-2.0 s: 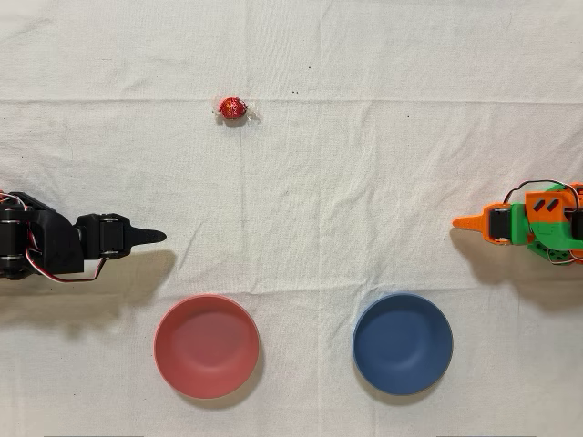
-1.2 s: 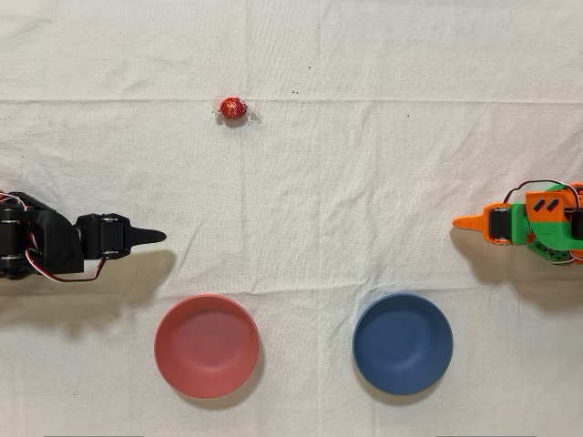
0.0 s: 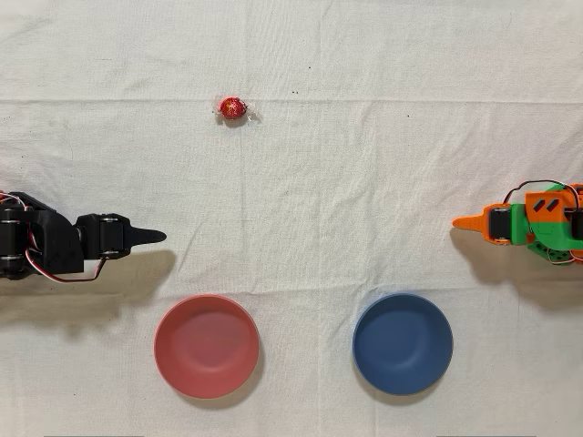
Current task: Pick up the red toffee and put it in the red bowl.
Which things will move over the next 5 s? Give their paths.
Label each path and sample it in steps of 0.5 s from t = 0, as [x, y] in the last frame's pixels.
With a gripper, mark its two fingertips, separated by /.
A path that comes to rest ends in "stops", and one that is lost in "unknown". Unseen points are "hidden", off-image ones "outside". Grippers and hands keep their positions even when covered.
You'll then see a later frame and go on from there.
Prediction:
gripper: [162, 236]/[162, 236] [162, 236]/[162, 236] [157, 236]/[157, 236] [138, 230]/[138, 230] [147, 205]/[147, 205] [173, 160]/[173, 160] [188, 136]/[188, 136] [201, 125]/[201, 125] [211, 108]/[217, 102] [217, 109]/[242, 78] [227, 102]/[252, 70]

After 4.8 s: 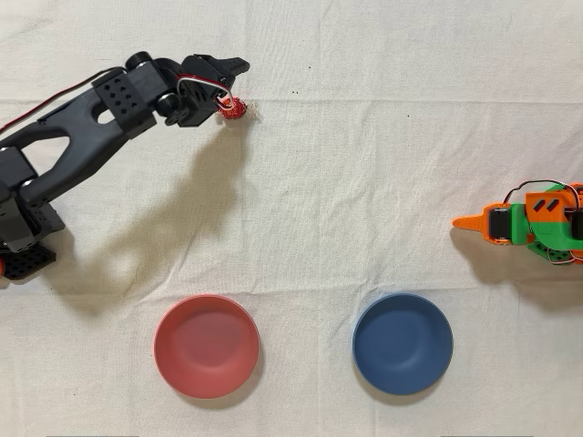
red wrapped toffee: [234, 108] [231, 109] [234, 111] [235, 109] [235, 108] [233, 109] [232, 111] [222, 121] [209, 150] [204, 223] [201, 291]
gripper: [223, 103]/[248, 70] [221, 112]/[246, 82] [220, 126]/[245, 97] [223, 123]/[247, 93] [231, 116]/[255, 87] [228, 114]/[243, 95] [228, 114]/[238, 101] [219, 113]/[229, 100] [205, 149]/[216, 134] [203, 222]/[217, 211] [197, 299]/[214, 293]

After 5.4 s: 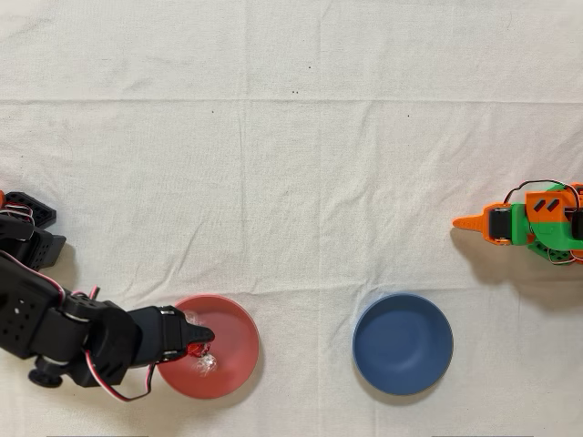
red wrapped toffee: [199, 345] [201, 357] [207, 355] [219, 339] [229, 331] stops
gripper: [193, 340]/[210, 337] [199, 350]/[216, 349] [197, 356]/[213, 355] [195, 362]/[223, 361] [186, 363]/[215, 362] [179, 336]/[191, 332] [179, 255]/[179, 255] [180, 238]/[180, 238] [181, 235]/[181, 235] [171, 234]/[171, 234] [167, 233]/[167, 233]

